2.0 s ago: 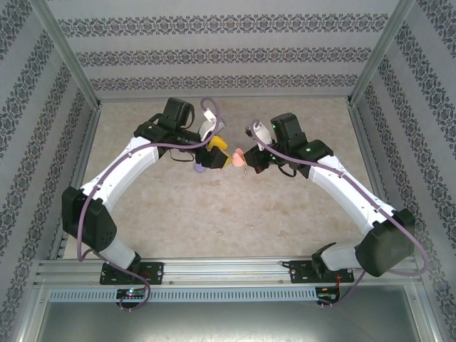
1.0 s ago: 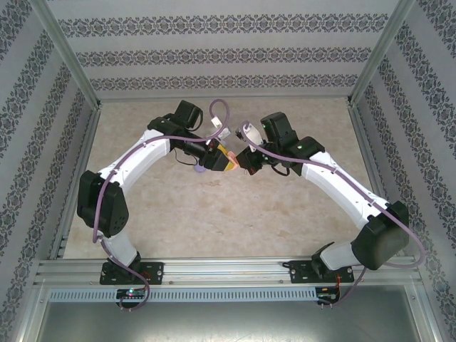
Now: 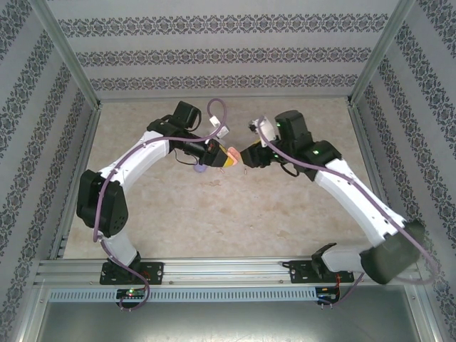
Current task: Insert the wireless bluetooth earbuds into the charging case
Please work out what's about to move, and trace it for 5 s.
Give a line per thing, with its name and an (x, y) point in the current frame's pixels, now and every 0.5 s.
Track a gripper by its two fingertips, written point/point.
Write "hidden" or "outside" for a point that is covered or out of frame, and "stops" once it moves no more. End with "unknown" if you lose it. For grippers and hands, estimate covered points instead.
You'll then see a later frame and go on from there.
pink charging case: (233, 155) (212, 133) (191, 120) (185, 118) (178, 115) (177, 118) (177, 118) (177, 119) (177, 120) (185, 132) (202, 140)
robot's left gripper: (232, 160)/(232, 163) (214, 138)/(216, 141) (193, 124)/(197, 127) (185, 122)/(189, 124) (181, 119)/(185, 120) (180, 121)/(184, 122) (180, 122)/(184, 123) (180, 123)/(184, 124) (180, 123)/(184, 125) (187, 135)/(191, 137) (203, 143)/(206, 147)
robot's right gripper: (241, 154)/(250, 148) (252, 159)/(267, 156) (231, 163)/(244, 162) (216, 165)/(228, 162) (215, 168)/(225, 164) (215, 170)/(225, 166) (216, 170)/(224, 167) (218, 170)/(223, 167) (222, 173)/(226, 171) (226, 164)/(230, 163) (236, 135)/(241, 134)

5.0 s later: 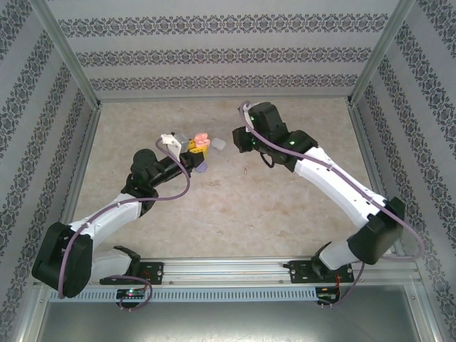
pink charging case: (202, 140) (225, 146) (229, 134) (229, 133) (229, 133) (229, 134) (229, 135) (229, 134) (229, 133) (229, 131) (223, 130)
robot's left gripper: (204, 144)/(207, 147) (226, 149)/(229, 153) (231, 135)/(234, 139) (232, 135)/(235, 139) (233, 134)/(236, 139) (233, 135)/(236, 139) (233, 136)/(236, 140) (233, 136)/(236, 140) (233, 135)/(236, 139) (232, 133)/(235, 138) (225, 131)/(228, 136)
robot's right gripper: (236, 135)/(241, 134) (245, 119)/(250, 117) (237, 124)/(242, 123) (232, 126)/(236, 124) (228, 128)/(232, 126) (227, 129)/(231, 127) (230, 130)/(234, 129) (227, 132)/(231, 130) (221, 134)/(234, 128) (245, 124)/(262, 119) (257, 125)/(282, 123)

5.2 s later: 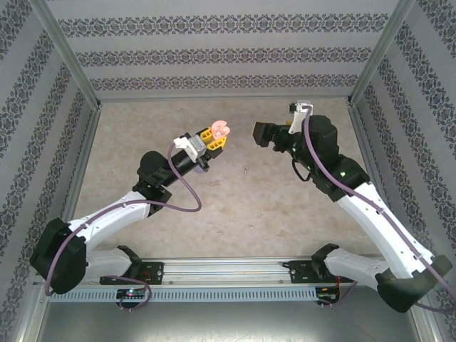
pink charging case: (219, 130) (218, 132) (219, 136) (215, 138) (212, 141) stops
pink earbud: (217, 133) (216, 135) (216, 138) (213, 141) (210, 143) stops
robot's left gripper: (222, 132)/(225, 136) (220, 134)/(224, 139) (220, 138)/(224, 142) (215, 140)/(218, 144) (213, 143)/(217, 146) stops
robot's right gripper: (259, 124)/(285, 125) (264, 124)/(292, 127) (254, 136)/(280, 138) (255, 153)/(274, 156) (247, 161)/(261, 165) (243, 163)/(253, 166) (242, 166)/(251, 168) (242, 167)/(250, 168) (244, 167)/(250, 168) (245, 167)/(250, 168) (248, 153)/(252, 154)

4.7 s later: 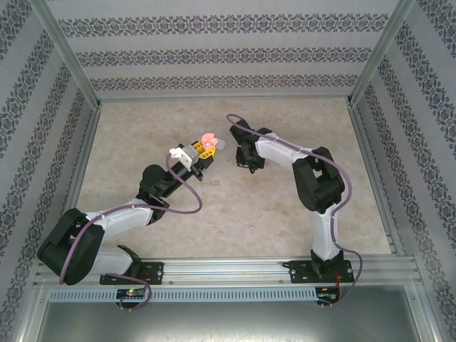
pink charging case: (209, 141) (211, 144) (219, 142) (225, 141) stops
pink earbud: (207, 144) (209, 147) (218, 145) (223, 143) stops
robot's left gripper: (210, 143)/(214, 147) (212, 145)/(216, 149) (221, 145)/(224, 149) (227, 141)/(230, 145) stops
robot's right gripper: (246, 165)/(251, 166) (249, 142)/(253, 143) (248, 128)/(253, 130) (243, 124)/(249, 125) (236, 125)/(242, 125) (231, 130)/(237, 130) stops

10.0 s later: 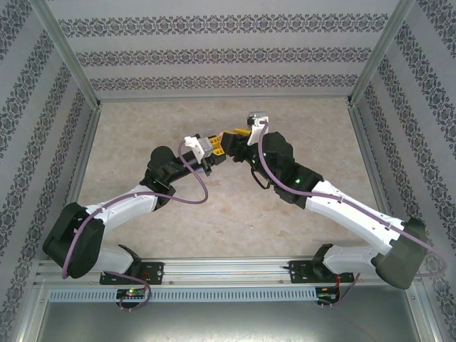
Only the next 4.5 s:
robot's right gripper: (223, 133)/(234, 132) (219, 130)/(235, 129) (219, 128)/(235, 127) (233, 118)/(251, 119) (262, 129)/(262, 129) (246, 136)/(246, 137) (241, 132)/(241, 133) (238, 135)/(239, 135) (243, 132)/(243, 132) (238, 131)/(238, 131)

